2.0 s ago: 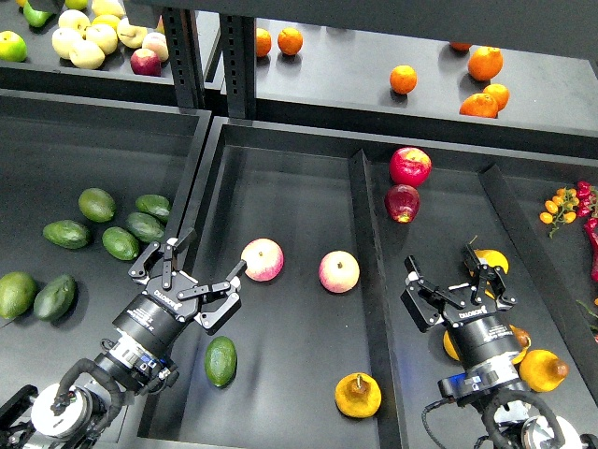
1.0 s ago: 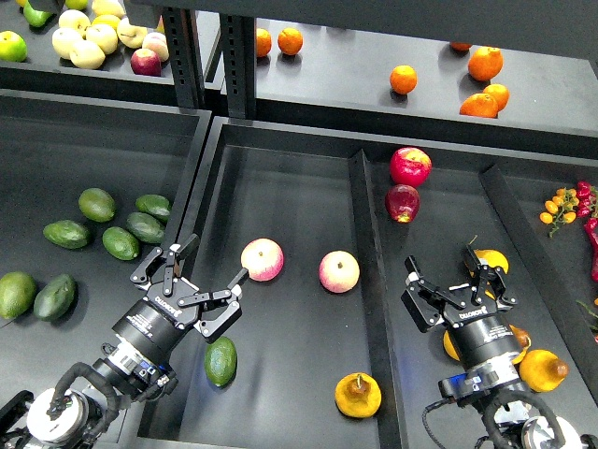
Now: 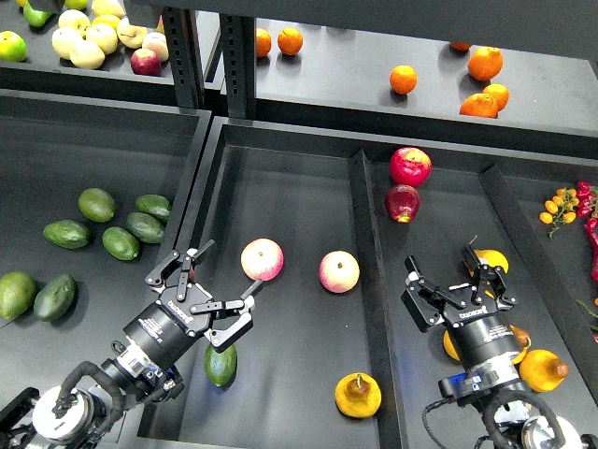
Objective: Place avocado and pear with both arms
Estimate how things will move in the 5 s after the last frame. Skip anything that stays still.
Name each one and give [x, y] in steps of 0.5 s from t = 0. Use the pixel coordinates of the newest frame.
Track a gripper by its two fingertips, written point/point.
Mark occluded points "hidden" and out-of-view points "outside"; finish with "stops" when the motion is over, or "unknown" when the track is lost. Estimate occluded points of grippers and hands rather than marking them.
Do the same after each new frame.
left gripper: [212, 243]/[261, 283] [260, 236]/[279, 300] [281, 252]/[252, 295] [280, 281]/[230, 305] [261, 324]/[205, 328] [255, 336]/[201, 339] [249, 349]/[195, 352] [248, 355]/[195, 358] [247, 352]/[199, 356] [246, 353]/[206, 357] [245, 355]/[211, 359]
right gripper: [410, 258]/[468, 248] [424, 230]/[483, 222] [445, 190]/[504, 182] [459, 165]/[520, 159] [472, 145]/[536, 141] stops

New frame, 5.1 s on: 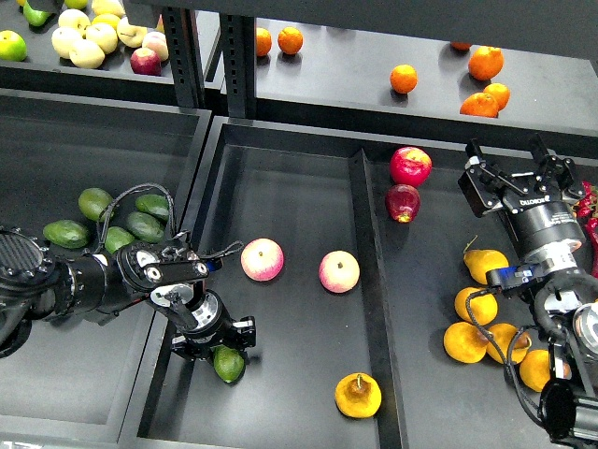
green avocado: [228, 361] [192, 327] [142, 284] [100, 255] [97, 282] [94, 295] [96, 294] stops
left gripper: [245, 355]/[211, 359] [208, 319]/[175, 327] [159, 275]/[125, 287] [117, 244]/[83, 260] [114, 271]/[79, 286] [111, 284]/[77, 300] [116, 279]/[76, 299] [120, 273]/[74, 298] [132, 252]/[84, 286] [176, 167]/[157, 220] [207, 161]/[233, 211]
right gripper: [472, 141]/[535, 138] [470, 143]/[534, 139] [469, 146]/[532, 141] [467, 148]/[530, 143] [466, 151]/[530, 144] [465, 151]/[528, 145] [461, 153]/[524, 146] [457, 154]/[519, 146] [454, 158]/[514, 150] [452, 173]/[513, 166] [454, 189]/[516, 178]

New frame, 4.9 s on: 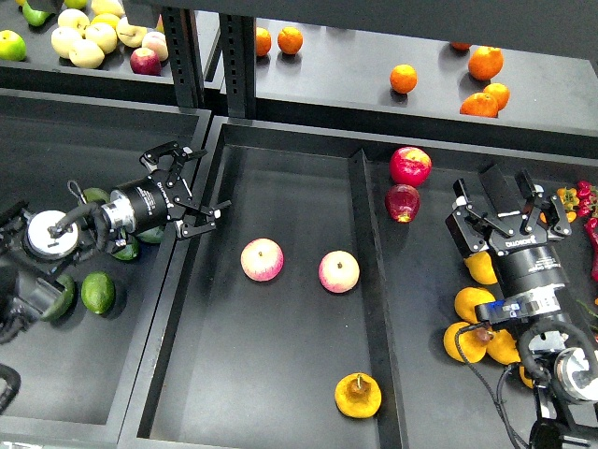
yellow pear: [358, 396] [358, 396] [358, 396] [358, 396] [358, 396] [358, 396] [357, 391] [356, 387] [359, 370] [423, 345] [466, 392]
left gripper: [206, 152]/[230, 203] [215, 216]/[252, 256] [201, 255]/[241, 297] [201, 265]/[241, 308] [201, 267]/[241, 310] [202, 270]/[240, 313] [201, 271]/[240, 313] [200, 271]/[239, 313] [200, 273]/[239, 315] stops
right gripper: [459, 181]/[522, 172] [423, 239]/[481, 211] [420, 317]/[459, 268] [421, 404]/[427, 341] [395, 410]/[399, 349] [364, 412]/[367, 353] [350, 407]/[352, 362] [341, 399]/[343, 368] [342, 380]/[346, 353] [406, 353]/[413, 327] [448, 399]/[455, 373]

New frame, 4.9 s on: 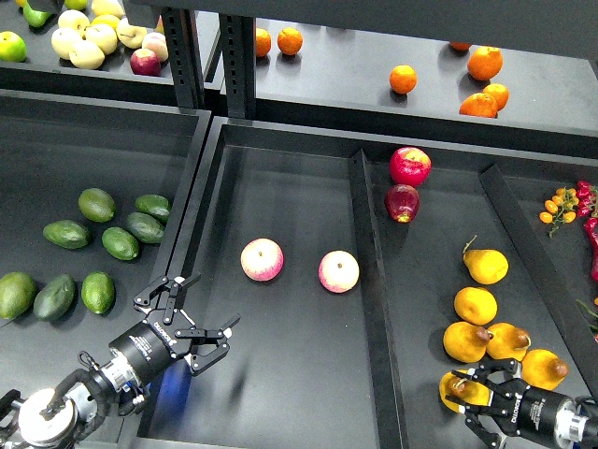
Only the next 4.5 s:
yellow pear: [464, 391] [477, 401] [479, 402] [479, 401] [486, 403] [487, 403] [487, 403] [487, 403] hidden [487, 403]
left gripper: [199, 276]/[238, 317] [199, 277]/[238, 318] [199, 277]/[238, 318] [201, 279]/[240, 320] [202, 280]/[241, 322] [202, 280]/[241, 322] [202, 282]/[240, 324] [199, 295]/[239, 332] [185, 271]/[229, 304] [190, 235]/[238, 265]
right gripper: [447, 398]/[453, 372] [459, 405]/[465, 380] [461, 405]/[467, 381] [459, 415]/[468, 378] [469, 399]/[486, 347] [486, 262]/[528, 220] [450, 196]/[502, 175] [408, 225]/[464, 205] [387, 279]/[442, 257] [397, 292]/[461, 271]

